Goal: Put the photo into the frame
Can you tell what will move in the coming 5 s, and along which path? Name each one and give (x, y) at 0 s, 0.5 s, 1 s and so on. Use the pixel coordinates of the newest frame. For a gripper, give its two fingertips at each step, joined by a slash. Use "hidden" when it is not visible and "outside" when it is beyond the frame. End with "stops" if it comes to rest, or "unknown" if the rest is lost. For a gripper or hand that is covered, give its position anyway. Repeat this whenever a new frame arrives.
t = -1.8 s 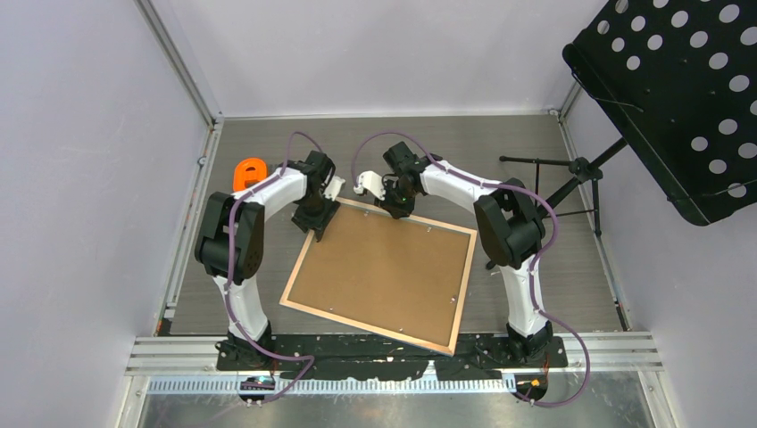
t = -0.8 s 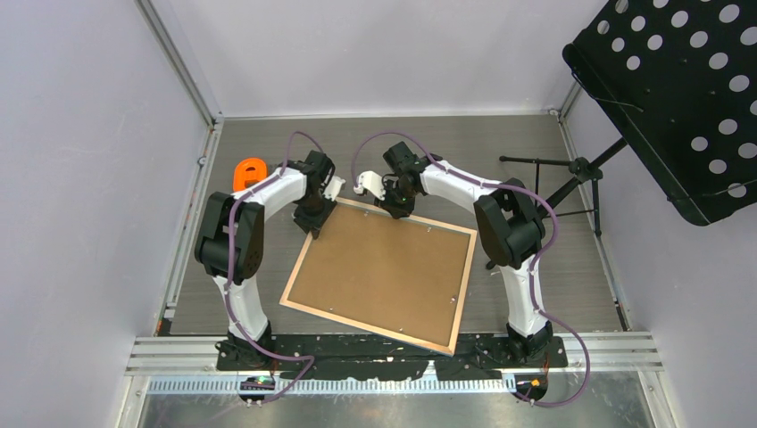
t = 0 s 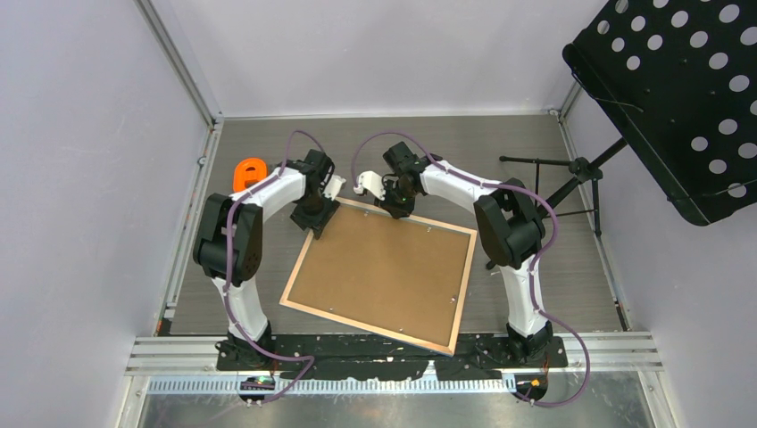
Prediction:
wooden picture frame with brown backing: (383, 270) (382, 268) (379, 262) (377, 257) (376, 257) (376, 257) (376, 257) (376, 257) (375, 254) (375, 248) (378, 242)
robot's left gripper: (306, 229)/(318, 236) (296, 225)/(320, 235) (288, 233)/(312, 240) (290, 242)/(309, 247) (288, 238)/(308, 243) (286, 231)/(309, 237) (287, 229)/(310, 236) (287, 230)/(310, 236) (291, 229)/(313, 236) (291, 224)/(314, 233) (289, 235)/(309, 243)
robot's right gripper: (395, 217)/(395, 213) (395, 217)/(395, 212) (386, 208)/(386, 204) (377, 204)/(379, 191) (391, 201)/(401, 179) (442, 217)/(462, 200) (453, 229)/(472, 221) (452, 234)/(469, 229) (453, 235)/(460, 233) (445, 215)/(450, 214) (449, 207)/(454, 206)

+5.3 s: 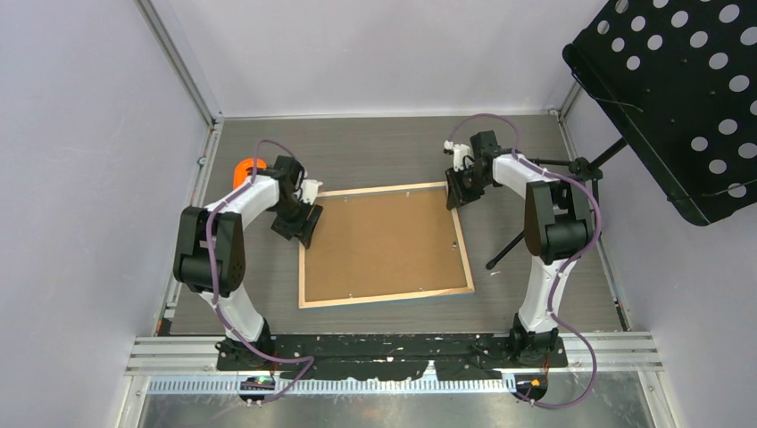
wooden picture frame with brown backing: (381, 242) (382, 251) (382, 254) (382, 254) (382, 255) (381, 262) (379, 274) (379, 277) (380, 277) (382, 265) (384, 258)
robot's left gripper: (292, 239)/(309, 245) (294, 242)/(309, 247) (296, 248)/(309, 252) (296, 251)/(309, 255) (299, 254)/(308, 258) (302, 253)/(304, 254) (304, 253)/(305, 253) (304, 253)/(305, 253) (301, 253)/(307, 256) (299, 252)/(317, 258) (299, 252)/(320, 259)
robot's right gripper: (449, 208)/(454, 206) (449, 214)/(454, 212) (449, 216)/(454, 214) (449, 216)/(454, 214) (449, 216)/(454, 214) (447, 221)/(461, 216) (453, 222)/(468, 215) (462, 248)/(477, 241) (463, 242)/(466, 241) (451, 212)/(455, 211) (446, 200)/(460, 194)

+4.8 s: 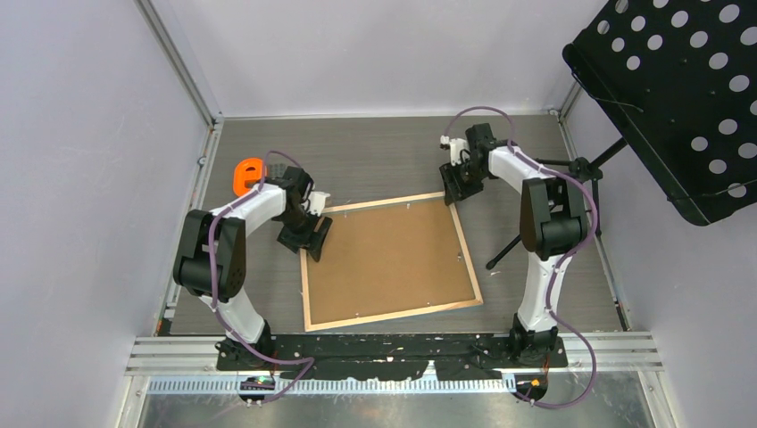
robot's right gripper: (446, 203)/(458, 199) (426, 195)/(438, 188) (407, 210)/(416, 205) (405, 210)/(413, 206) (403, 209)/(410, 205) (403, 208)/(409, 204) (402, 208)/(409, 204) (412, 204)/(425, 196) (445, 236)/(457, 223) (458, 259)/(469, 244) (458, 261)/(470, 248)

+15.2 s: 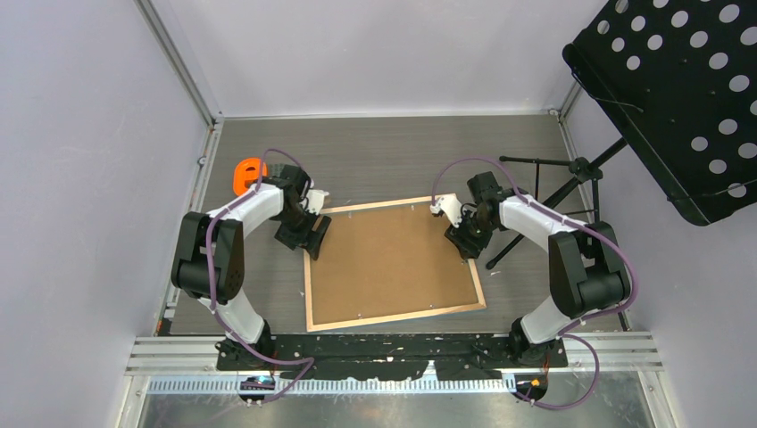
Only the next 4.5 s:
robot's left gripper: (296, 249)/(317, 257) (295, 249)/(316, 257) (295, 249)/(316, 257) (294, 241)/(314, 249) (294, 247)/(313, 256) (298, 248)/(311, 254) (295, 245)/(314, 255) (294, 242)/(315, 253) (289, 232)/(314, 246) (288, 235)/(315, 251)
robot's right gripper: (464, 257)/(470, 245) (464, 256)/(471, 244) (459, 243)/(469, 233) (458, 241)/(468, 232) (458, 242)/(468, 232) (458, 244)/(469, 235) (459, 244)/(469, 235) (460, 243)/(471, 234) (458, 237)/(467, 232) (459, 231)/(465, 229)

